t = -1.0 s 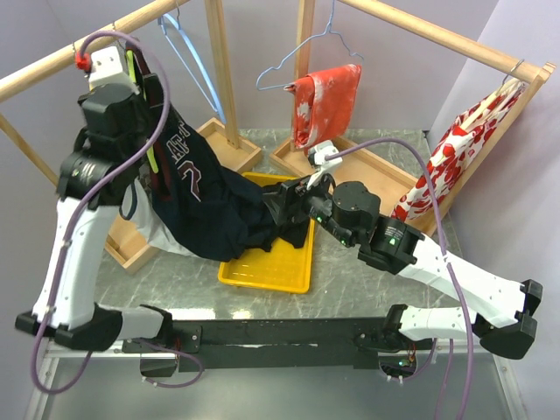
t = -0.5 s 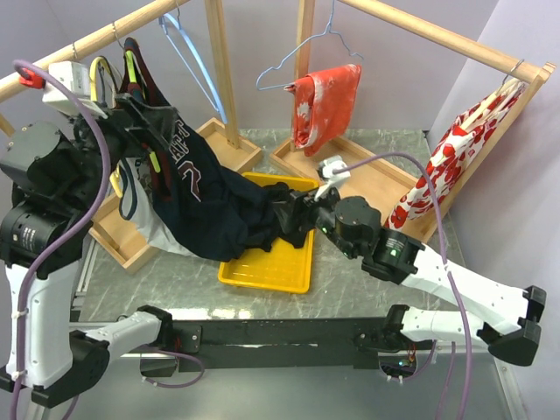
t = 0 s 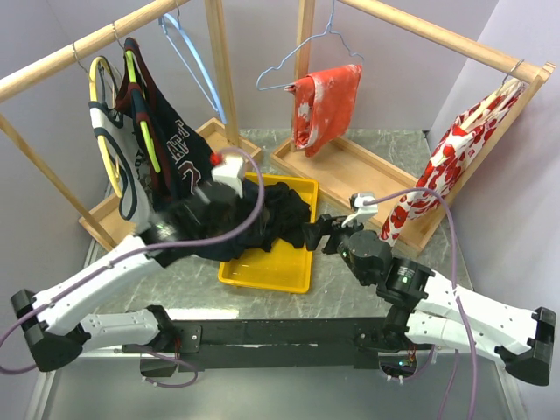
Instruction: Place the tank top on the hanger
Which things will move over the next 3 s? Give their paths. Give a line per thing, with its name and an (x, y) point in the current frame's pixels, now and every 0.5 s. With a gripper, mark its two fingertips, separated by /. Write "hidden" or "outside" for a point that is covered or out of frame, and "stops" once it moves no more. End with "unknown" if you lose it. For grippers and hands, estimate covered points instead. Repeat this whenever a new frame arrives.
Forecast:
navy tank top with maroon trim: (200, 191) (193, 186) (193, 185) (186, 157) (177, 143) (176, 148) (175, 151)
robot's left gripper: (237, 208)/(267, 213) (227, 229)/(257, 231) (233, 222)/(233, 222) (203, 139)/(203, 139) (169, 118)/(169, 118) (181, 154)/(197, 146) (209, 180)/(239, 171)
robot's right gripper: (303, 224)/(329, 221) (293, 235)/(319, 231) (290, 238)/(316, 234) (289, 232)/(315, 227) (284, 225)/(310, 220) (282, 227)/(308, 221) (283, 231)/(308, 226)

